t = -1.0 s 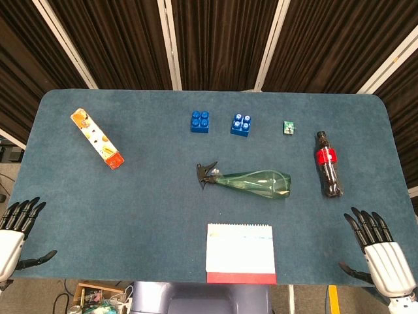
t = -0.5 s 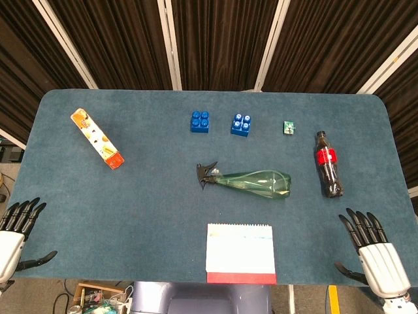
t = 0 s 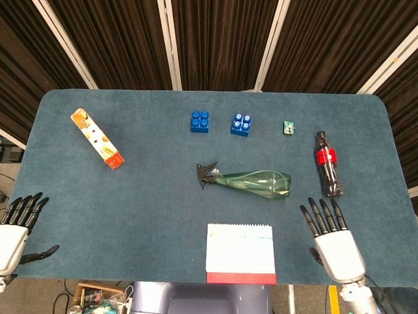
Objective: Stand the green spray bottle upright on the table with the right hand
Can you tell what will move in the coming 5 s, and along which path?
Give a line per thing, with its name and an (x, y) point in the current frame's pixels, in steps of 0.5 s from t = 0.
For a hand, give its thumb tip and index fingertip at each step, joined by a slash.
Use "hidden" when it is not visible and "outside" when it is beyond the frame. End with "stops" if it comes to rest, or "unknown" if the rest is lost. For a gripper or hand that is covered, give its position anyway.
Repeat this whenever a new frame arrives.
green spray bottle: (251, 182) (251, 182) (251, 182) (251, 182) (251, 182) (251, 181) (252, 179) (248, 177) (244, 172) (256, 162) (276, 176)
left robot hand: (59, 246)/(48, 198) (62, 241)/(52, 194) (62, 236)/(52, 190) (60, 231)/(49, 186) (60, 230)/(48, 185) (58, 230)/(46, 185) (62, 228)/(52, 184) (63, 228)/(53, 184) (64, 231)/(55, 185) (67, 232)/(58, 186) (69, 233)/(61, 187)
right robot hand: (310, 249)/(301, 206) (276, 219)/(264, 186) (255, 195)/(246, 175) (246, 189)/(238, 172) (239, 187)/(231, 171) (238, 185)/(229, 168) (242, 184)/(234, 168) (239, 184)/(231, 165) (237, 185)/(229, 158) (242, 181)/(252, 147) (260, 191)/(273, 162)

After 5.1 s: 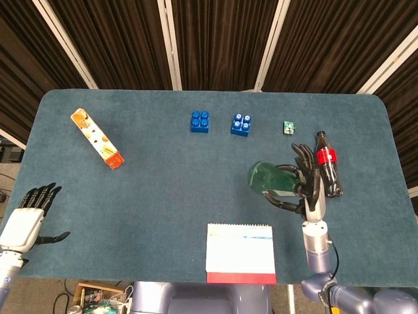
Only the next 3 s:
green spray bottle: (281, 180) (262, 199) (261, 195) (266, 190) (272, 190) (269, 188) (265, 185)
right robot hand: (265, 194)/(277, 167) (251, 210)/(255, 175) (251, 207)/(253, 179) (256, 203)/(260, 171) (263, 206)/(268, 169) (267, 209)/(273, 168) (278, 209)/(285, 164)

